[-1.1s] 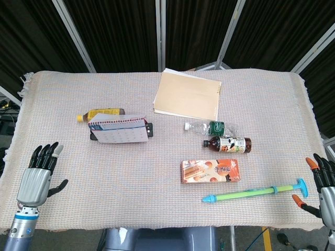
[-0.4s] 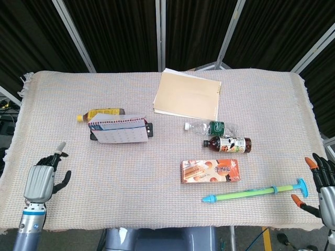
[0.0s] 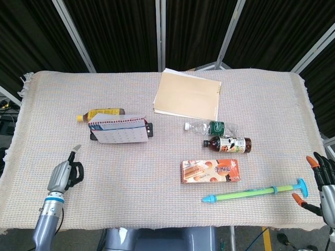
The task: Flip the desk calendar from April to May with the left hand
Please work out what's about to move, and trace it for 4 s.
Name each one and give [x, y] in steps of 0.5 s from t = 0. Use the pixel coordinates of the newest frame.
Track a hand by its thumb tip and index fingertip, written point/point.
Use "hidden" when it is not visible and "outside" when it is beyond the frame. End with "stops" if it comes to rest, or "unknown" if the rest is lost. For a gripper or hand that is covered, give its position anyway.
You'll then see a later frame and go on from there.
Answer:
spiral-bound desk calendar: [118, 129] [118, 129] [118, 128] [121, 125] [124, 126] [127, 122] [126, 117] stops
left robot hand: [80, 164]/[80, 145] [93, 159]/[92, 143] [100, 156]/[99, 140] [108, 152]/[108, 135] [115, 149]/[114, 134] [119, 143]/[119, 121] [113, 132]/[113, 106] [108, 131]/[105, 102] [107, 139]/[100, 104]

